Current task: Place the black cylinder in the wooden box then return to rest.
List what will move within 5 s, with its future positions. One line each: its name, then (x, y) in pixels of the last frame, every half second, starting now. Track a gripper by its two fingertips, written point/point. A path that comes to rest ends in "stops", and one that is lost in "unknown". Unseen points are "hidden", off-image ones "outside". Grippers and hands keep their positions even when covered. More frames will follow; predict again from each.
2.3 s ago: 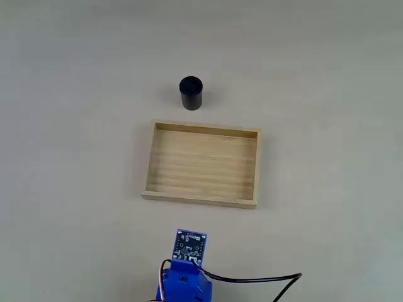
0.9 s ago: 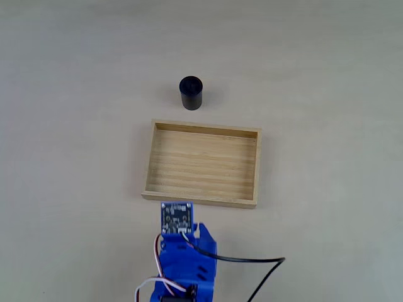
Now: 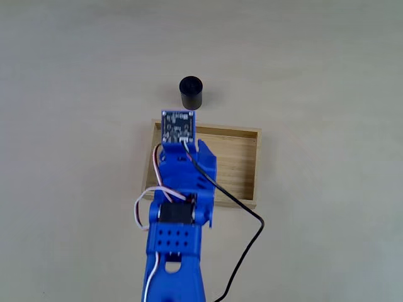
blue robot gripper: (191, 140)/(200, 140) (189, 116)/(208, 116) (185, 103)/(212, 104) (182, 98)/(211, 99) (181, 95)/(210, 95) (176, 91)/(205, 91) (177, 87)/(207, 86) (181, 84)/(211, 83) (180, 85)/(208, 84) (181, 86)/(206, 85) (183, 84)/(205, 83)

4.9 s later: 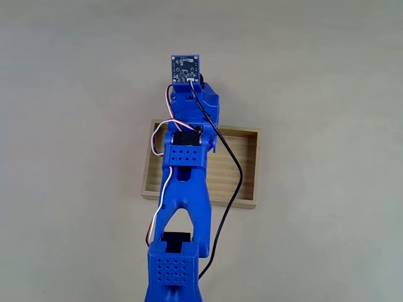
black cylinder: (193, 87) (192, 84) (191, 86) (194, 113) (198, 146) (201, 152) (204, 155) (203, 159) (199, 160) hidden hidden
blue robot gripper: (183, 84)/(205, 83) (181, 80)/(205, 79) (180, 80)/(205, 80) (181, 107)/(208, 108) (185, 140)/(212, 142) (189, 146)/(215, 147) (192, 149)/(217, 151) (191, 153)/(216, 155) (188, 155)/(213, 157) (179, 153)/(215, 157) (176, 152)/(217, 156)

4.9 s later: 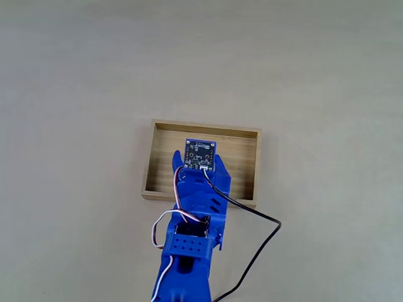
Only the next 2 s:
blue robot gripper: (177, 150)/(218, 155) (173, 156)/(215, 160) (188, 198)/(206, 200) (193, 230)/(201, 232) (192, 247)/(200, 249)

